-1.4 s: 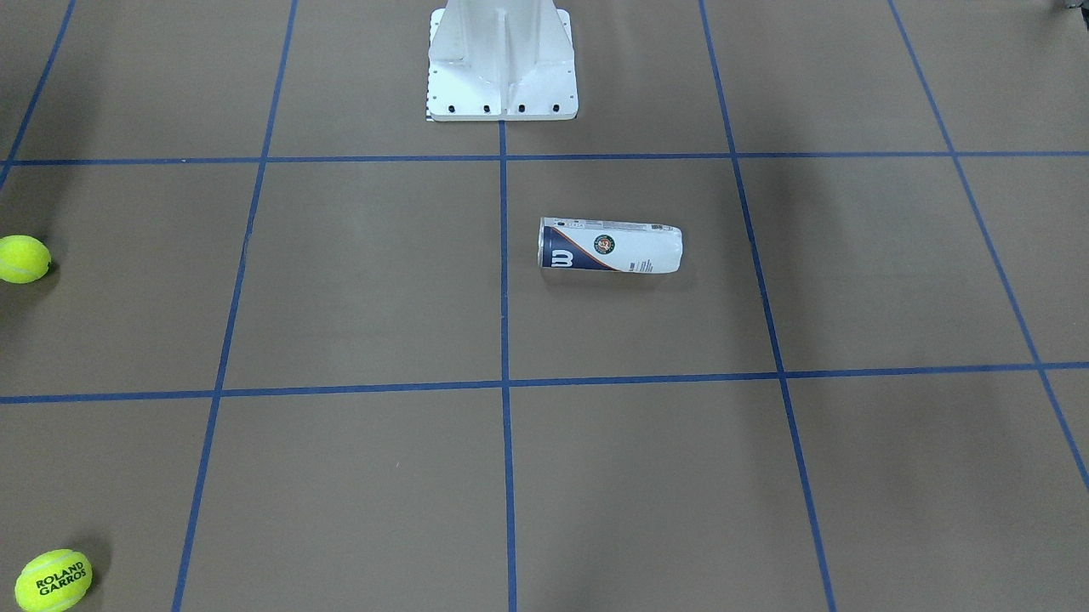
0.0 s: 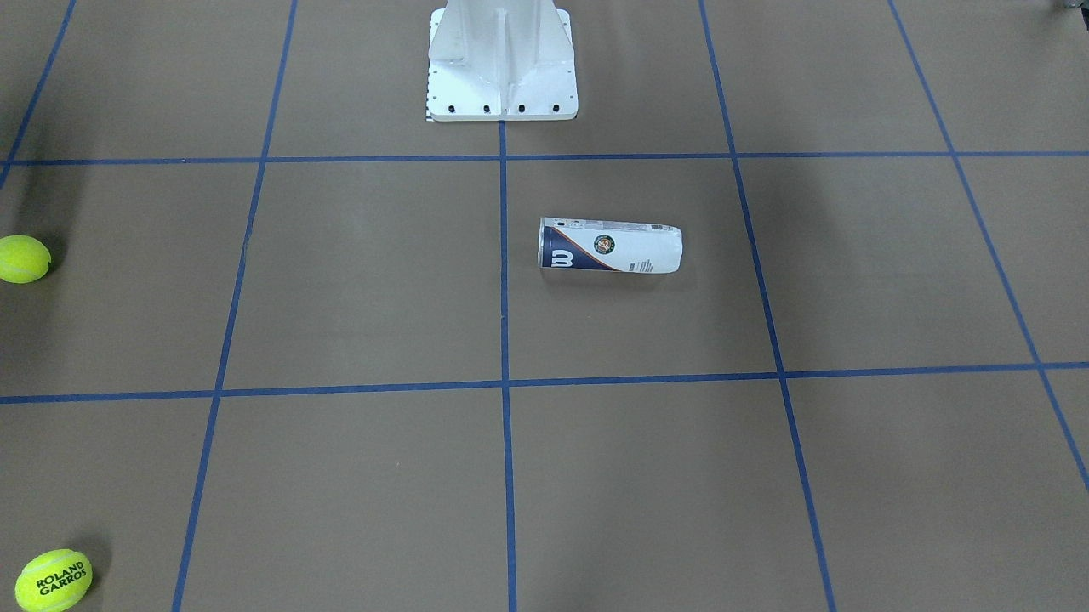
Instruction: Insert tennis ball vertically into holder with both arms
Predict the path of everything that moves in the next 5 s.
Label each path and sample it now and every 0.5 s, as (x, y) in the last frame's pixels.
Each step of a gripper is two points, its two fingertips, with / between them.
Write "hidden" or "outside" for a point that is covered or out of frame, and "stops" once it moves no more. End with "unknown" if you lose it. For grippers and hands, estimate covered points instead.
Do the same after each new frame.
robot's left gripper: outside outside outside/(1049, 300) (904, 352)/(837, 295) (695, 313)/(655, 254) (616, 261)/(597, 205) (581, 253)/(577, 207) (553, 249)/(554, 206) (549, 259)/(547, 216) (552, 267)/(551, 224) (550, 268)/(548, 225)

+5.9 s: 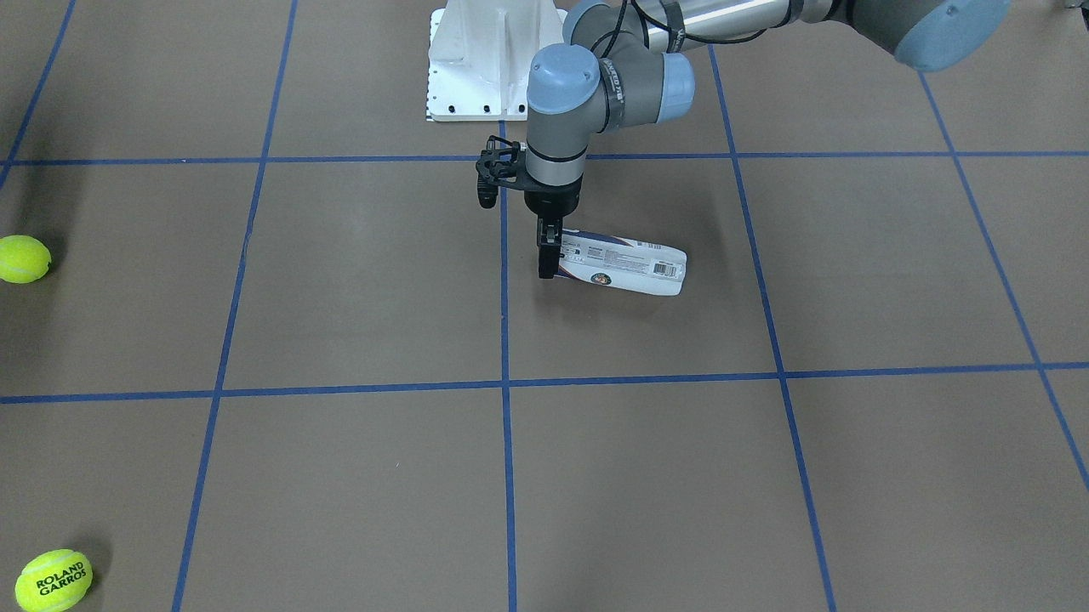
white tennis ball can: (616, 264) (616, 265) (609, 263) (585, 256) (561, 249) (529, 239) (473, 224) (490, 257) (507, 290) (524, 323) (521, 322)
robot's left gripper: (546, 277)/(547, 235) (544, 278)/(550, 236) (542, 277)/(549, 240) (524, 265)/(530, 231) (497, 256)/(501, 216) (466, 235)/(463, 188) (433, 223)/(417, 167) (466, 253)/(427, 189) (520, 308)/(469, 251) (541, 330)/(496, 280) (538, 330)/(495, 282)

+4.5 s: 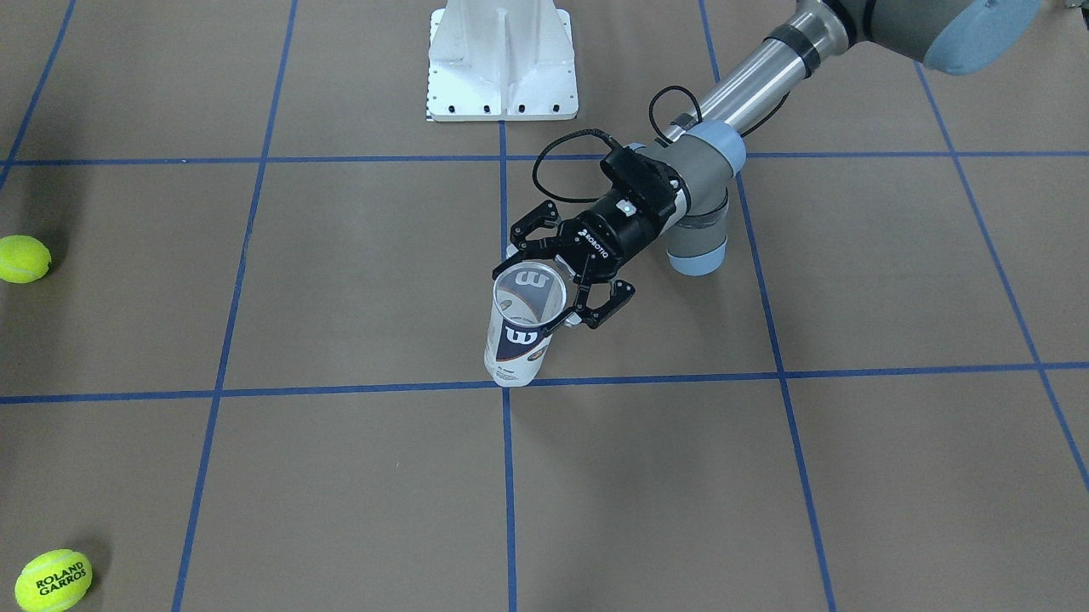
yellow tennis ball: (22, 258) (22, 258) (22, 258) (22, 258) (22, 258) (22, 258) (22, 258) (24, 258) (29, 258) (32, 263) (83, 267)
robot's right gripper: outside outside outside outside (27, 252)/outside (39, 255)/outside (58, 255)/outside (58, 259)/(14, 259) (64, 258)/(21, 259) (58, 256)/(15, 259) (112, 290)/(64, 290)

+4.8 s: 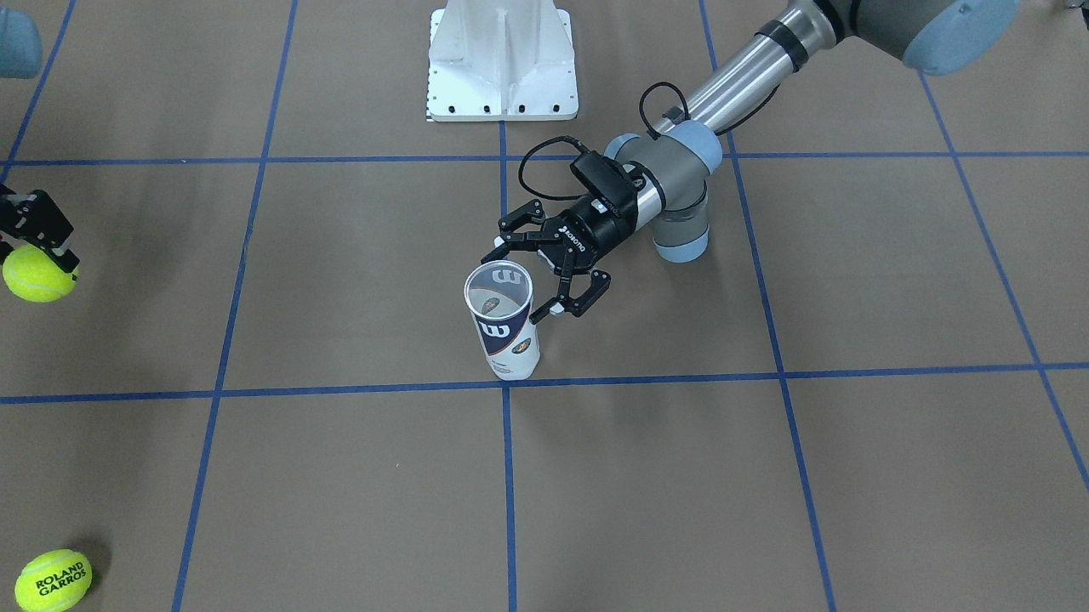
yellow tennis ball: (41, 272) (139, 259) (238, 247) (336, 234) (393, 243) (445, 255) (497, 266) (511, 284) (515, 301) stops
robot's left gripper: (528, 319)/(484, 269) (527, 318)/(483, 268) (532, 329)/(486, 279) (539, 338)/(491, 289) stops
robot's right gripper: (81, 272)/(36, 274) (164, 300)/(113, 297) (252, 282)/(201, 279) (369, 240)/(317, 237) (470, 219)/(415, 214) (537, 248)/(481, 238) (541, 272)/(485, 261) (539, 274)/(485, 263) (550, 271)/(475, 255) (553, 267)/(476, 252) (534, 279)/(454, 264)

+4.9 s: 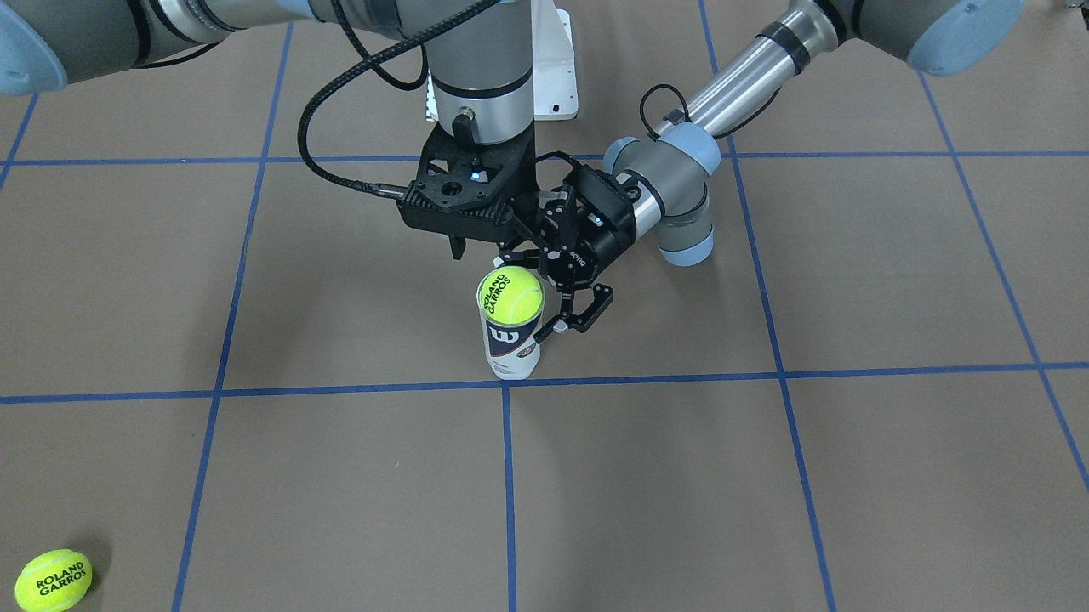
yellow Roland Garros tennis ball: (53, 581) (53, 581) (53, 581) (53, 581) (53, 581) (53, 581) (53, 581) (53, 581) (74, 567) (105, 546) (151, 513)
robot's right gripper: (542, 274)/(463, 259) (391, 353)/(304, 342) (153, 473)/(60, 477) (62, 544)/outside (85, 551)/(2, 564) (102, 558)/(21, 569) (102, 570)/(19, 582) (106, 574)/(28, 584) (96, 580)/(36, 588) (132, 567)/(71, 571) (191, 517)/(130, 519)

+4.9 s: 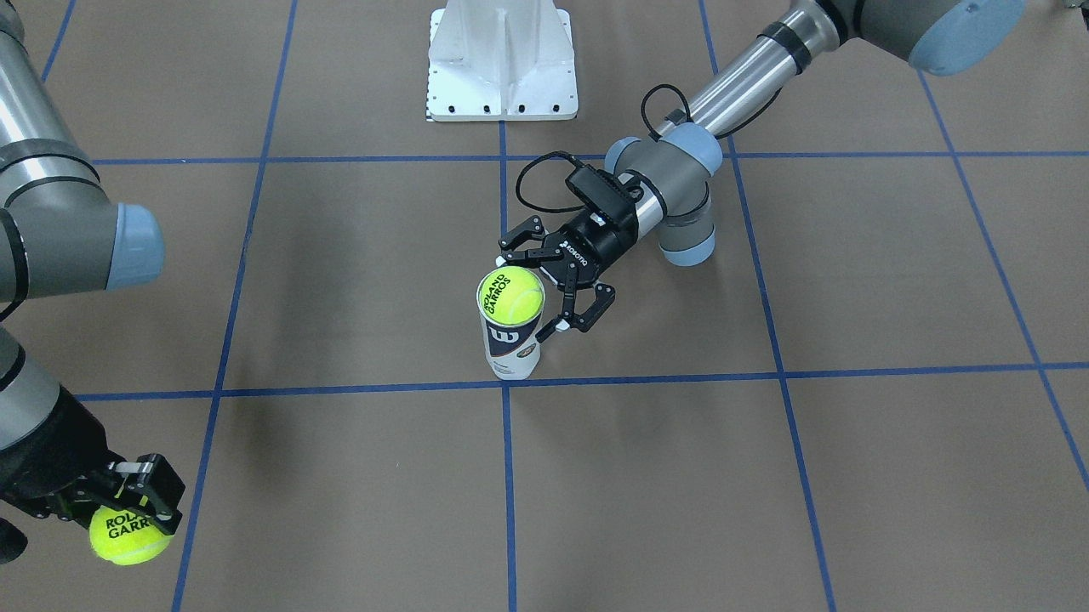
yellow tennis ball: (511, 296) (511, 296) (511, 296) (511, 296) (511, 307) (511, 330) hidden hidden hidden hidden hidden
yellow Roland Garros tennis ball: (131, 529) (263, 425) (394, 322) (480, 261) (502, 256) (503, 273) (506, 303) (509, 325) stops
robot's left gripper: (534, 338)/(487, 290) (533, 338)/(486, 289) (531, 337)/(484, 289) (530, 337)/(483, 288) (530, 337)/(483, 288) (530, 337)/(483, 288) (529, 336)/(483, 288) (529, 336)/(482, 288) (530, 336)/(483, 287) (535, 334)/(484, 282) (574, 355)/(521, 298)
robot's right gripper: (180, 526)/(119, 527) (304, 431)/(246, 439) (446, 317)/(386, 322) (525, 259)/(464, 259) (533, 268)/(475, 267) (534, 275)/(478, 273) (542, 274)/(482, 273) (552, 270)/(473, 268) (548, 271)/(468, 270) (455, 308)/(369, 308) (195, 375)/(101, 386)

